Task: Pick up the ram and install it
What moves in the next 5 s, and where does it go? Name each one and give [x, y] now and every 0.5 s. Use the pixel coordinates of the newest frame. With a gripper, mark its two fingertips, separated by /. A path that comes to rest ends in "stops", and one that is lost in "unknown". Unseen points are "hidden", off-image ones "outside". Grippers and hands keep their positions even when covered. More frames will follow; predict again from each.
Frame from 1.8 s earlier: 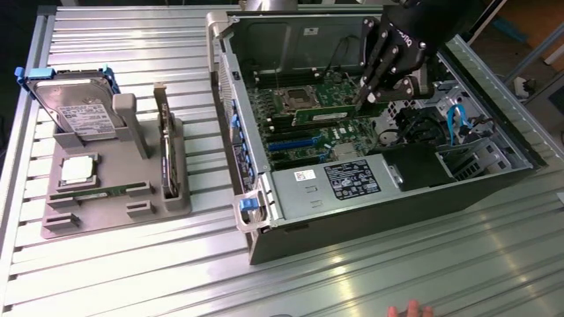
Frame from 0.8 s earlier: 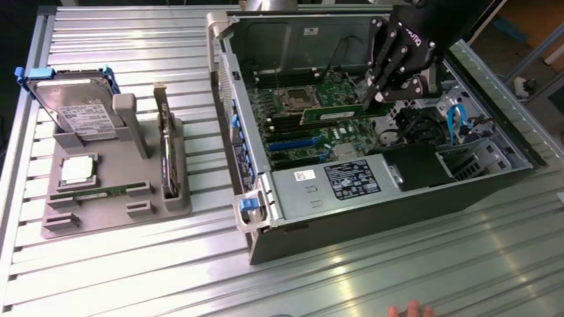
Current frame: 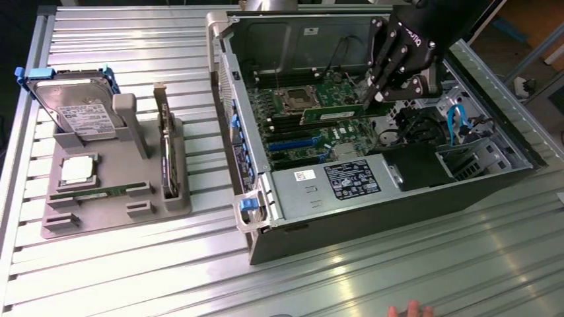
green RAM stick: [339, 113] [337, 108] [334, 103] [331, 98] [328, 93] [325, 88] [322, 83] [319, 78] [316, 74] stops
gripper: [368, 103]/[369, 104] [367, 101]/[367, 102] [363, 96]/[364, 97] [360, 90]/[360, 91] [356, 84]/[357, 85] [352, 78]/[352, 79] [349, 73]/[349, 74] [345, 68]/[345, 69] [342, 63]/[343, 64] stops

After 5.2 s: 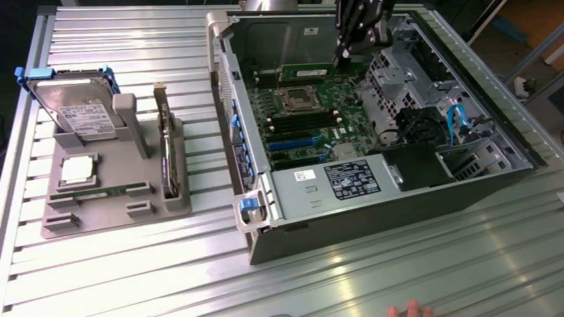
green RAM stick: [315, 70] [315, 70] [314, 70] [314, 70] [314, 69] [313, 68] [312, 68] [311, 70] [310, 74] [309, 78] [308, 81]
gripper: [340, 60]/[340, 61] [340, 60]/[340, 61] [340, 60]/[340, 61] [340, 60]/[340, 61] [340, 60]/[340, 61] [339, 60]/[340, 61] [337, 57]/[337, 58] [336, 59]/[336, 60] [334, 63]/[335, 64] [333, 67]/[333, 68] [331, 71]/[332, 72]

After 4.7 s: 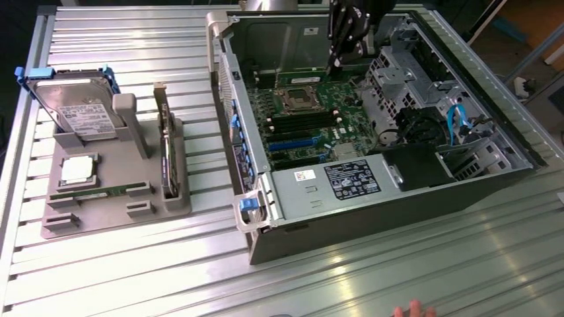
green RAM stick: [308, 78] [307, 82] [307, 84] [307, 85] [309, 85] [311, 85] [313, 85] [313, 88] [312, 92] [311, 95] [311, 98]
gripper: [332, 69]/[333, 70] [331, 72]/[331, 73] [330, 74]/[331, 75] [331, 74]/[331, 75] [335, 74]/[335, 75] [338, 73]/[338, 74] [337, 75]/[338, 76] [336, 78]/[337, 79] [335, 81]/[335, 82] [334, 85]/[334, 85] [333, 88]/[333, 89]

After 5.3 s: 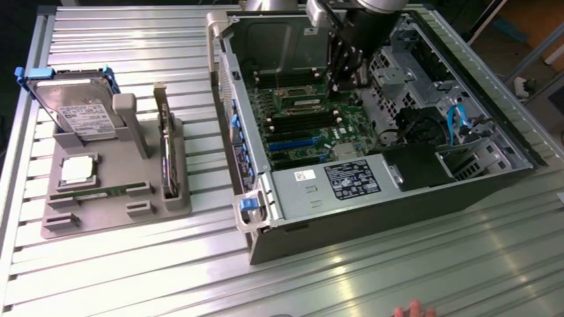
green RAM stick: [310, 100] [309, 103] [307, 107] [306, 111] stops
gripper: [332, 90]/[332, 91] [331, 94]/[331, 95] [329, 98]/[329, 99] [328, 101]/[328, 102] stops

